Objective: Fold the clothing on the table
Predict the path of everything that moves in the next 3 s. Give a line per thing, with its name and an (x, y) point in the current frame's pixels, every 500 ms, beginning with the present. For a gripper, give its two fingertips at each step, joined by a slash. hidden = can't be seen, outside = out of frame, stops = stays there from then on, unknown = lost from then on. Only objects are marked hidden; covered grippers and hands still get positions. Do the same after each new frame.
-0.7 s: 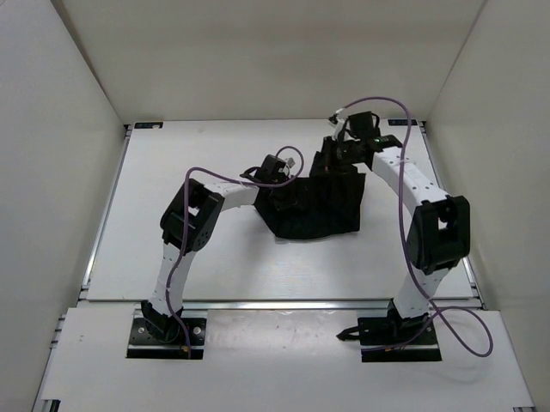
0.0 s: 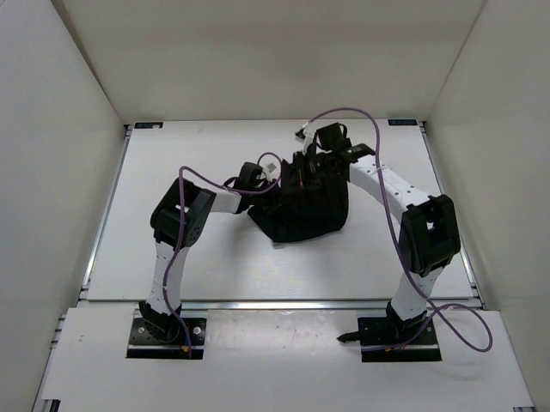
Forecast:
black garment: (305, 202) (289, 201) (288, 207) (289, 207) (288, 206) (286, 205) (285, 201)
robot's left gripper: (295, 211)/(295, 211) (289, 210)/(289, 210) (281, 202)/(281, 202) (254, 177)/(254, 172) (273, 170)/(273, 170) (271, 230)/(271, 230) (246, 190)/(271, 192)
robot's right gripper: (283, 192)/(283, 192) (251, 183)/(251, 183) (258, 218)/(261, 218) (267, 184)/(273, 183) (304, 210)/(304, 210) (295, 205)/(301, 205) (320, 176)/(335, 174)

